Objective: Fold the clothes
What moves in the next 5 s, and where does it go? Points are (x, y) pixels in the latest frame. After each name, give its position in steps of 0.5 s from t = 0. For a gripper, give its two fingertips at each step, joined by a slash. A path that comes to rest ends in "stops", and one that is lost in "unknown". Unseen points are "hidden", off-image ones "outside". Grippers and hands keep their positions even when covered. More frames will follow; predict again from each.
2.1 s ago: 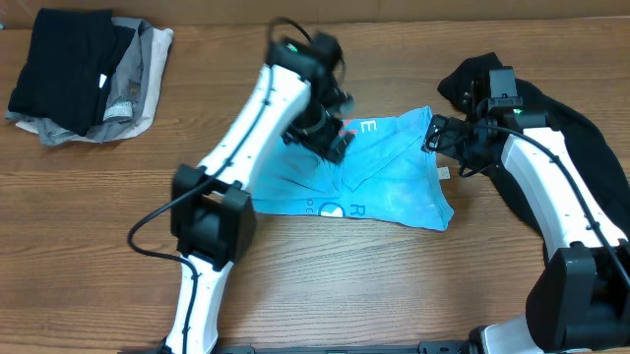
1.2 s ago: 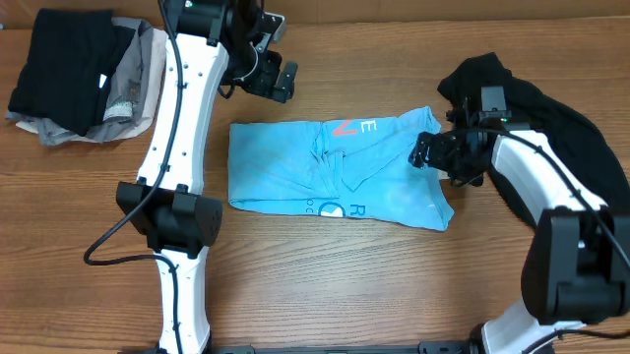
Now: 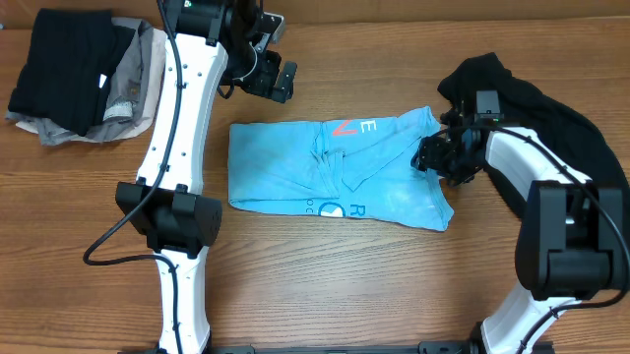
light blue printed t-shirt: (341, 170) (352, 174) (381, 177) (344, 166) (322, 168) (313, 168) (311, 166) stops
robot's left gripper: (245, 82)/(290, 93) (245, 82)/(290, 93) (238, 77)/(285, 89) (220, 69)/(268, 81) (154, 66)/(205, 68) (160, 73)/(209, 74) (172, 74)/(219, 75) stops
robot's right gripper: (413, 164)/(437, 171) (429, 176)/(430, 176) (465, 174)/(465, 174) (377, 125)/(377, 125) (298, 132)/(299, 132) (265, 162)/(295, 157) (308, 129)/(337, 126) (320, 132)/(328, 129) (307, 88)/(307, 88) (286, 111)/(327, 101) (254, 151)/(295, 133)

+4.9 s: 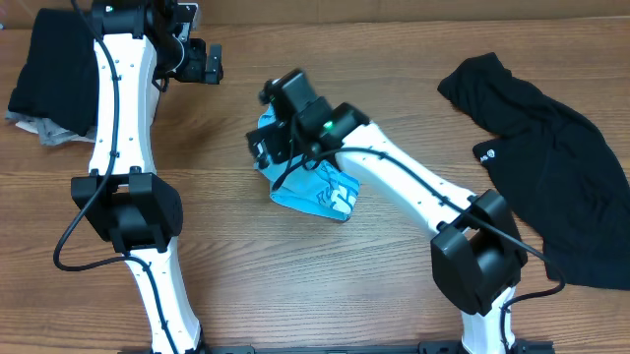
robot's left gripper: (175, 73)/(221, 74) (175, 74)/(221, 75) (175, 70)/(221, 71) (175, 69)/(221, 70) (174, 67)/(220, 68) (170, 68)/(217, 68) (186, 86)/(230, 85) (229, 116)/(271, 120) (253, 150)/(290, 156) (269, 161)/(308, 168) (277, 161)/(304, 164)
robot's right gripper: (254, 148)/(295, 131) (276, 131)/(313, 117) (282, 134)/(304, 126) (296, 147)/(297, 147) (284, 190)/(284, 190) (240, 230)/(278, 214) (336, 118)/(378, 130) (375, 112)/(415, 130) (415, 103)/(454, 125) (435, 104)/(474, 127) (435, 104)/(474, 127)

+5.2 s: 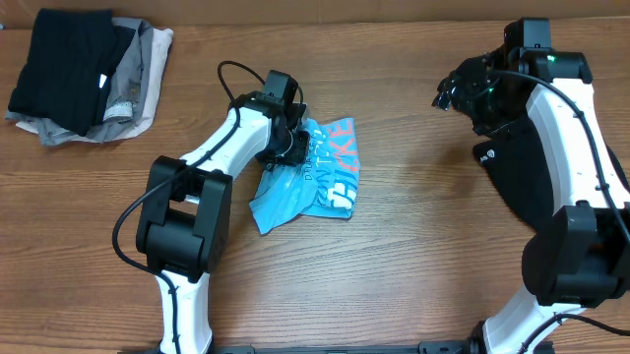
light blue printed t-shirt: (308, 172) (287, 147) (203, 64) (109, 38) (99, 43) (87, 61) (78, 71) (72, 74) stops
robot's left gripper: (297, 158)/(298, 159) (271, 121)/(273, 120) (196, 24)/(198, 23) outside (59, 22)/(60, 19) (35, 105)/(61, 68) (19, 98)/(64, 73) outside/(32, 19) outside/(37, 23) stops
robot's right gripper: (435, 104)/(474, 127) (438, 106)/(478, 129) (438, 108)/(478, 131) (437, 114)/(478, 137) (437, 119)/(478, 142) (437, 119)/(478, 142) (434, 113)/(475, 134) (464, 81)/(514, 101) (465, 88)/(516, 108) (441, 72)/(499, 75) (451, 155)/(505, 150)

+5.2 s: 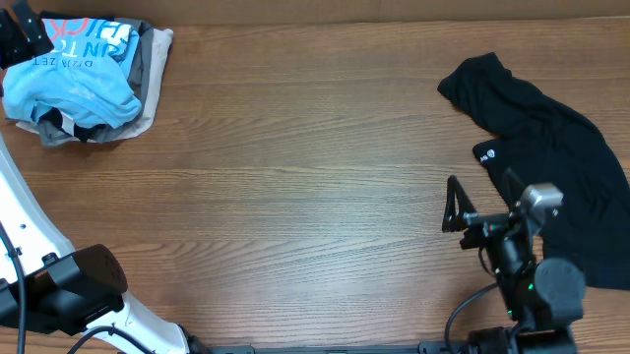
robot's left gripper: outside/(37, 23) outside/(37, 23) outside/(37, 23) outside/(37, 23) outside/(37, 23) outside/(46, 24) (110, 29)/(187, 37) (146, 153)/(209, 159) (163, 198)/(219, 202) (170, 208)/(222, 208) (169, 208)/(221, 208)
robot's right gripper: (451, 177)/(503, 172) (447, 197)/(497, 189) (440, 203)/(487, 197) stops

